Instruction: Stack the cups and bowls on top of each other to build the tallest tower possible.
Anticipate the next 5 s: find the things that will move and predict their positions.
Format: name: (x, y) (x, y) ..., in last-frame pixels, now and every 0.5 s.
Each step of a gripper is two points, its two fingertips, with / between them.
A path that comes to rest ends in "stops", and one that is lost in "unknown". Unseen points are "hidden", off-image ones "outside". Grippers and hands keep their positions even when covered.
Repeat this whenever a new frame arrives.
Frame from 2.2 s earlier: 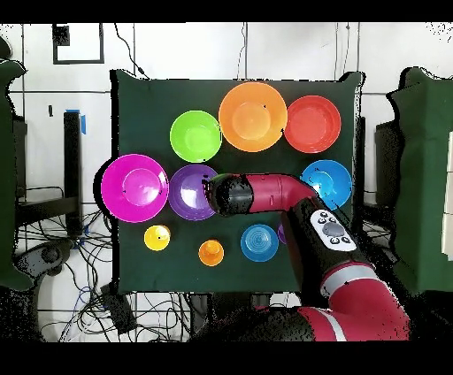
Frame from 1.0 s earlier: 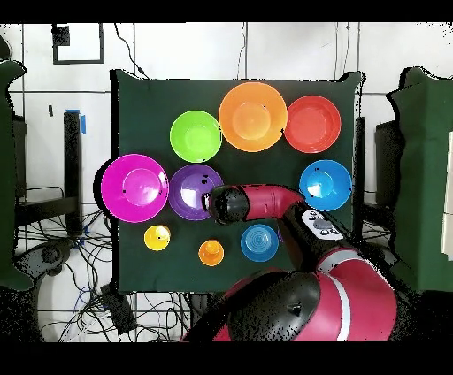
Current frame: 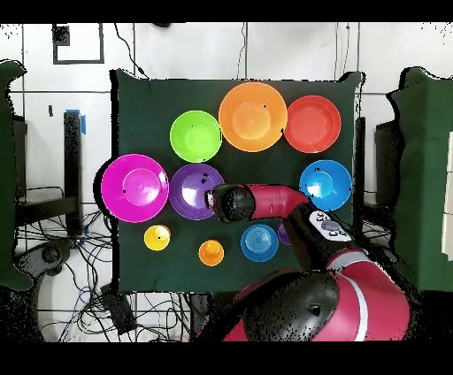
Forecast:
purple bowl: (197, 192) (197, 192) (197, 191) (200, 191) (214, 190) (224, 190) (227, 191) (229, 190) (231, 186) (231, 184) (235, 181)
gripper: (215, 195)/(220, 194) (216, 193)/(219, 193) (215, 192)/(219, 192) (217, 192)/(220, 191) (234, 187)/(234, 187) (247, 186)/(247, 186) (249, 191)/(249, 191) (249, 187)/(249, 187) (252, 182)/(252, 182) (254, 179)/(254, 179) (253, 177)/(253, 177)

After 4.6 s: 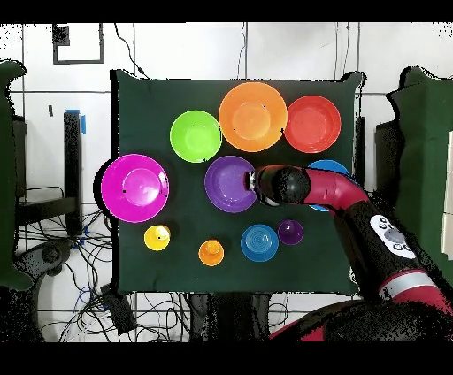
purple bowl: (231, 184) (235, 181) (243, 178) (248, 178) (251, 178) (252, 178) (251, 177) (251, 177) (257, 177) (259, 179) (260, 180)
gripper: (253, 178)/(253, 178) (255, 177)/(255, 177) (267, 177)/(267, 177) (273, 175)/(273, 175) (274, 176)/(274, 176) (275, 175)/(275, 175) (275, 174)/(275, 174) (273, 174)/(276, 173) (271, 172)/(284, 172) stops

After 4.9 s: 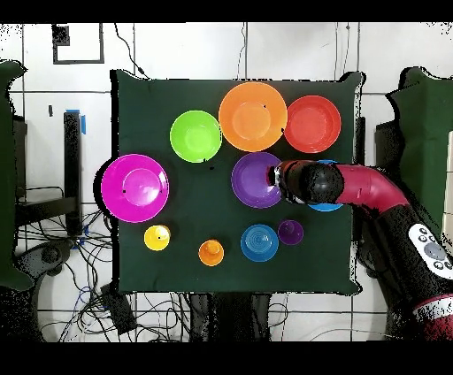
gripper: (271, 172)/(284, 171) (275, 168)/(288, 167) (269, 171)/(284, 170) (250, 171)/(265, 168) (221, 173)/(235, 168) (207, 176)/(221, 172) (204, 183)/(217, 178) (199, 184)/(213, 179) (193, 178)/(208, 174) (176, 171)/(192, 168) (161, 174)/(177, 170)

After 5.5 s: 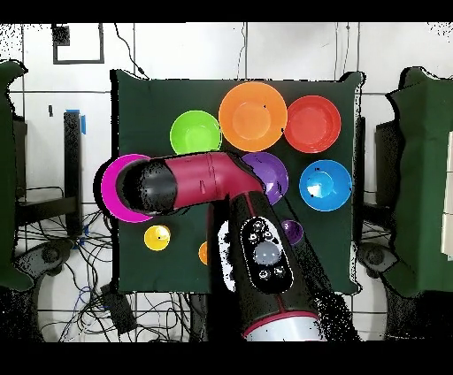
gripper: (162, 180)/(178, 179) (174, 182)/(190, 183) (180, 186)/(195, 186) (173, 189)/(188, 191) (168, 185)/(183, 187) (171, 177)/(186, 179) (178, 177)/(192, 179) (178, 177)/(192, 179) (172, 163)/(187, 166) (171, 160)/(186, 163) (173, 169)/(187, 172)

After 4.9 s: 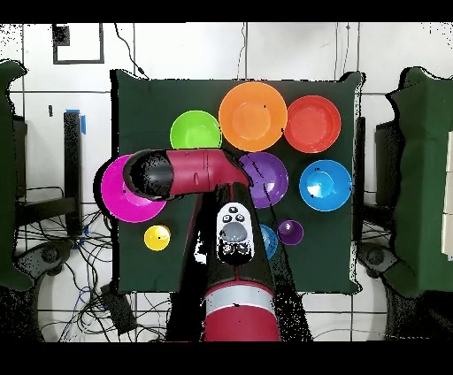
large magenta bowl: (135, 188) (135, 188) (135, 188) (135, 188) (135, 188) (138, 188) (141, 188) (139, 182) (135, 173) (134, 171) (139, 171)
gripper: (172, 167)/(187, 170) (172, 173)/(186, 176) (165, 178)/(179, 180) (162, 176)/(176, 178) (163, 173)/(177, 175) (166, 169)/(179, 172) (166, 168)/(179, 170) (170, 169)/(173, 169) (169, 163)/(172, 164) stops

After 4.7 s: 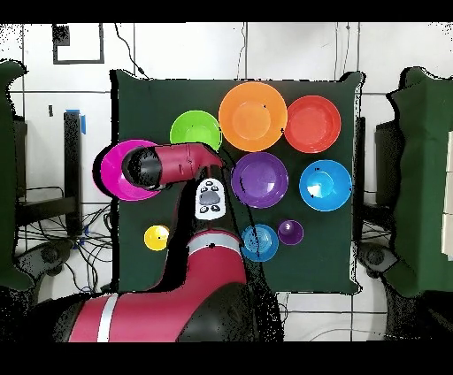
large magenta bowl: (134, 171) (142, 172) (156, 174) (162, 170) (162, 169) (160, 169) (161, 175) (166, 188) (169, 194) stops
gripper: (169, 162)/(171, 162) (170, 162)/(172, 162) (183, 165)/(183, 165) (190, 167)/(190, 167) (188, 167)/(188, 167) (185, 168)/(185, 168) (184, 177)/(184, 177) (189, 191)/(189, 191) (192, 195)/(192, 195) (190, 193)/(190, 193) (196, 192)/(196, 192)

